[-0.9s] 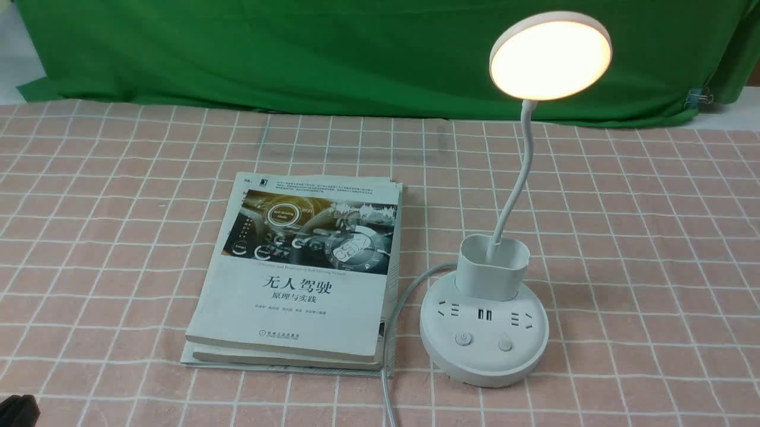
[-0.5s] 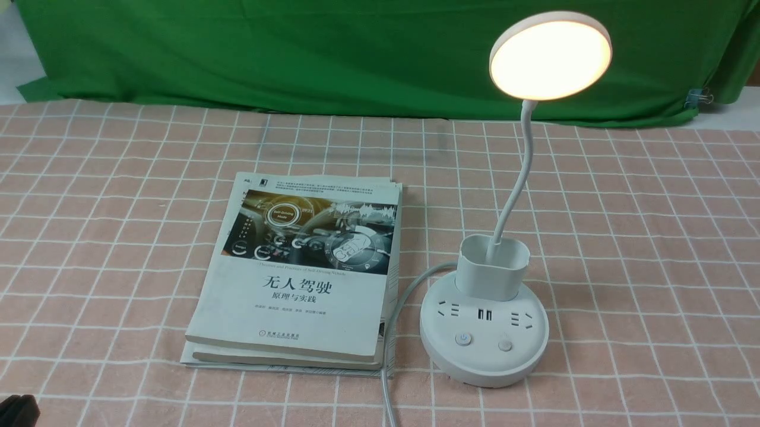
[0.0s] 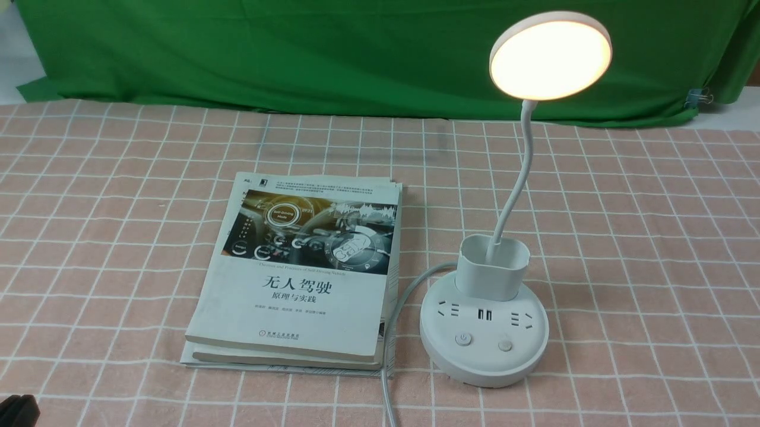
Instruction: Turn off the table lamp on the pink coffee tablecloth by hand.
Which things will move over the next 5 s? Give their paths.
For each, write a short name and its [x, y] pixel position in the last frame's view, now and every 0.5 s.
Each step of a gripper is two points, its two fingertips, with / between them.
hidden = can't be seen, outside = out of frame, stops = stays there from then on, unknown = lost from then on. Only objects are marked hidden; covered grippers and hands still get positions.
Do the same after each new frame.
right gripper: outside outside outside outside [532, 357]/[524, 340] [488, 325]/[481, 310] [479, 327]/[471, 312] [474, 333]/[466, 317] [475, 323]/[468, 307] [471, 336]/[464, 320] [476, 334]/[469, 317]

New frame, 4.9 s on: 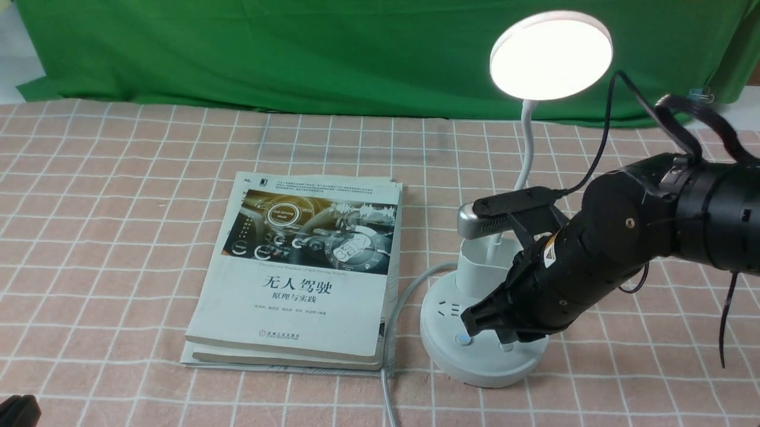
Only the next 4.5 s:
right gripper: [470, 333]/[463, 317] [498, 337]/[490, 319] [580, 361]/[572, 342] [665, 366]/[659, 346] outside outside outside outside outside outside

